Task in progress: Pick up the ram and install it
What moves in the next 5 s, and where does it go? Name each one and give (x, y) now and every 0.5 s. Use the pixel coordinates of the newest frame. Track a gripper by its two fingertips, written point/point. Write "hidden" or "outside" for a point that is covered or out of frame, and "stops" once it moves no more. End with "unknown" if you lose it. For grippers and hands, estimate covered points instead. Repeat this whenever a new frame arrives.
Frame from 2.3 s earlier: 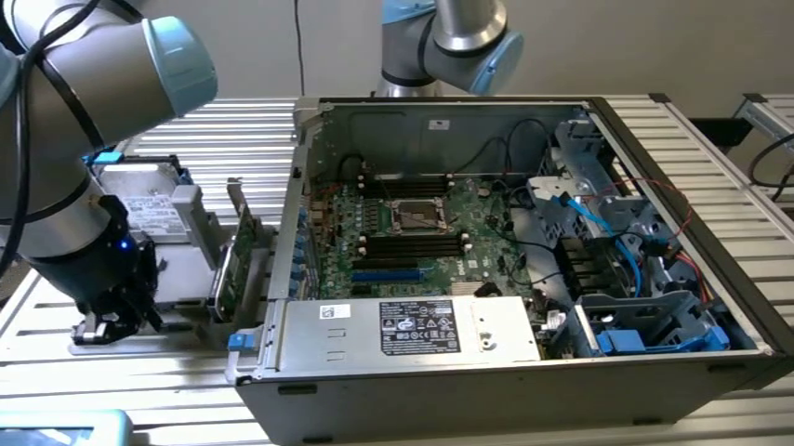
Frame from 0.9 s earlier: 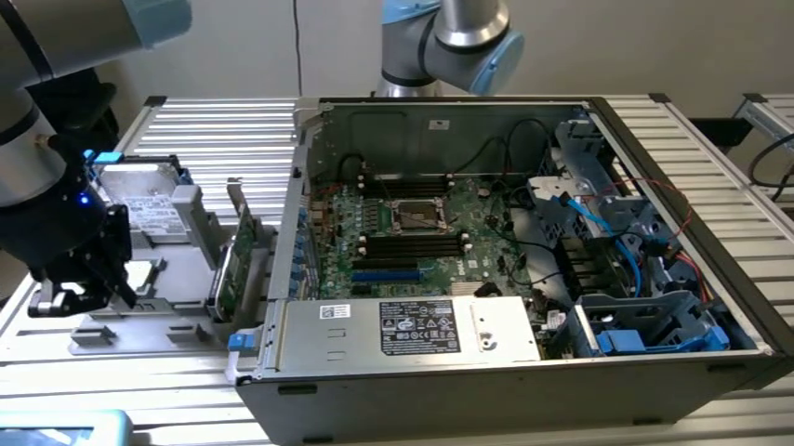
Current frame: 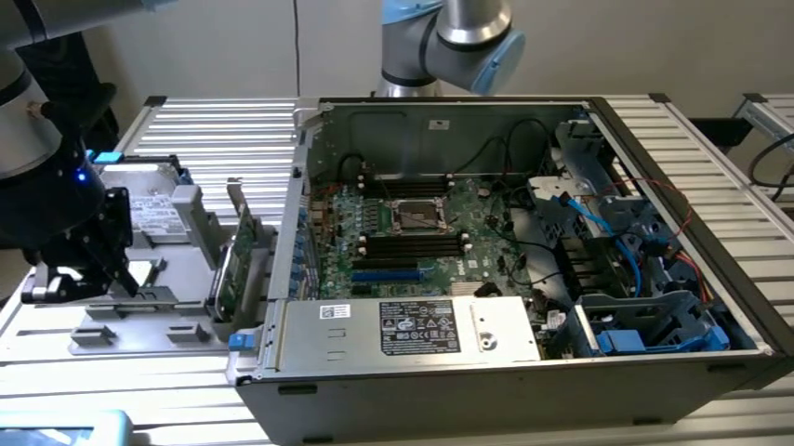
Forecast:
green RAM stick: (103, 295) (109, 284) (114, 273) (120, 261) (125, 250) (138, 239) (156, 231) (179, 227) (201, 224) (224, 221) (248, 219)
gripper: (127, 293)/(126, 295) (132, 285)/(131, 287) (131, 271)/(130, 273) (136, 258)/(135, 260) (149, 247)/(148, 249) (163, 236)/(162, 238) (181, 227)/(180, 229) (204, 222)/(203, 224) (226, 220)/(226, 222) (250, 218)/(249, 220) (274, 215)/(274, 217)

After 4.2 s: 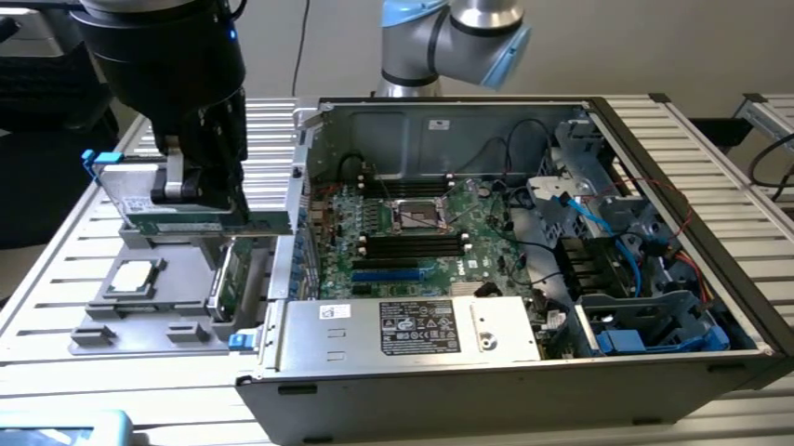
green RAM stick: (210, 223) (234, 220) (258, 218) (282, 215) (304, 212) (326, 209) (351, 205) (375, 200) (394, 194) (408, 188) (418, 182)
gripper: (236, 220)/(235, 222) (260, 217)/(259, 219) (284, 213)/(283, 215) (305, 211)/(305, 213) (326, 209)/(326, 211) (349, 205)/(349, 207) (375, 202)/(375, 204) (399, 197)/(399, 199) (418, 192)/(419, 194) (433, 187)/(434, 189) (440, 179)/(440, 180)

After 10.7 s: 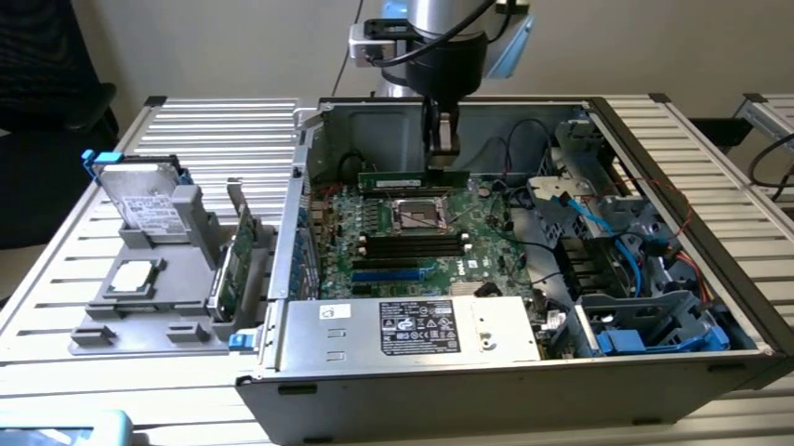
green RAM stick: (414, 181) (416, 185) (417, 189) (417, 195) (417, 200) (417, 205) (417, 210) (417, 214) (416, 218) (416, 223) (416, 225)
gripper: (432, 178)/(432, 179) (433, 182)/(433, 183) (434, 187)/(435, 188) (434, 193)/(434, 194) (433, 198)/(433, 199) (433, 203)/(433, 204) (434, 208)/(434, 210) (433, 213)/(433, 214) (432, 217)/(432, 218) (432, 221)/(432, 222) (432, 223)/(433, 225)

